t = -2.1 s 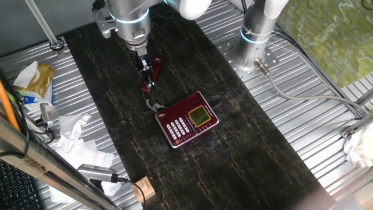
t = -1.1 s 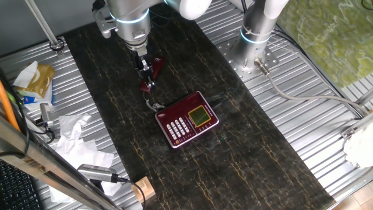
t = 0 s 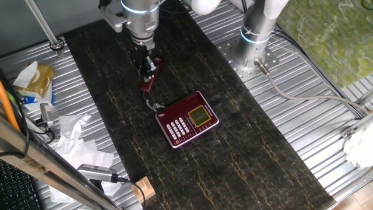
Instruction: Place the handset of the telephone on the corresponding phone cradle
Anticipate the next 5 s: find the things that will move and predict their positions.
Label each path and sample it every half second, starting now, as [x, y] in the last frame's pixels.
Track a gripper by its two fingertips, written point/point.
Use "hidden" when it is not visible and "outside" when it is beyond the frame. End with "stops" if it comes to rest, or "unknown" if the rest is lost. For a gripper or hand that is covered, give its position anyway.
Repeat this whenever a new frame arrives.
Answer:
gripper: [146, 81]/[141, 75] [144, 78]/[144, 78] [144, 78]/[144, 78] [144, 80]/[144, 80] [142, 88]/[142, 88] [144, 89]/[143, 87] [146, 92]/[141, 85] stops

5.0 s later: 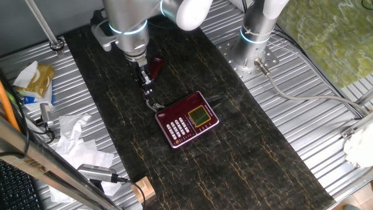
gripper: [146, 93]/[141, 86] [147, 96]/[141, 89] [146, 96]/[141, 90] [145, 95]/[142, 91] [145, 94]/[142, 91] [146, 94]/[142, 91] [146, 94]/[142, 91] [146, 94]/[142, 91] [153, 100]/[145, 93] [157, 98]/[146, 86] [161, 94]/[148, 82]

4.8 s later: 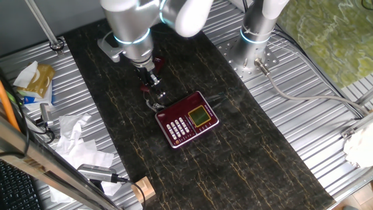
gripper: [159, 96]/[147, 85] [161, 89]/[148, 79] [166, 86]/[152, 76] [170, 85]/[156, 75] [172, 89]/[160, 79] [178, 99]/[165, 87] [181, 105]/[169, 92] [184, 114]/[172, 100] [179, 119]/[167, 105] [168, 125]/[157, 111] [157, 124]/[147, 114]

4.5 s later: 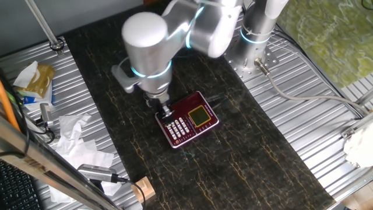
gripper: [168, 125]/[157, 111] [157, 124]/[147, 114] [156, 124]/[146, 114] [156, 124]/[147, 113] [155, 124]/[147, 113] [155, 124]/[147, 113] [155, 123]/[147, 112] [145, 107]/[136, 97] [138, 86]/[125, 76] [141, 77]/[127, 66] [149, 77]/[134, 65]

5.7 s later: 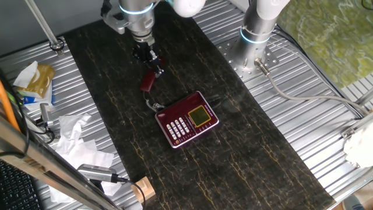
gripper: [156, 76]/[140, 65] [155, 78]/[140, 65] [154, 78]/[141, 64] [155, 78]/[141, 64] [152, 77]/[138, 65] [144, 74]/[130, 62] [146, 77]/[134, 63] [148, 84]/[137, 69] stops

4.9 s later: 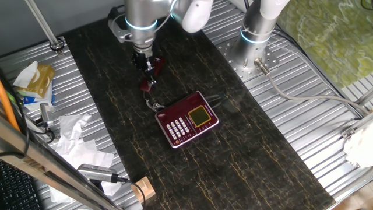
gripper: [150, 85]/[138, 70] [150, 85]/[137, 70] [150, 84]/[137, 70] [149, 85]/[137, 73] [149, 88]/[136, 75] [149, 88]/[136, 75] [152, 88]/[140, 74] [152, 88]/[141, 73] [153, 87]/[141, 75] [156, 85]/[137, 76] [155, 86]/[137, 82]

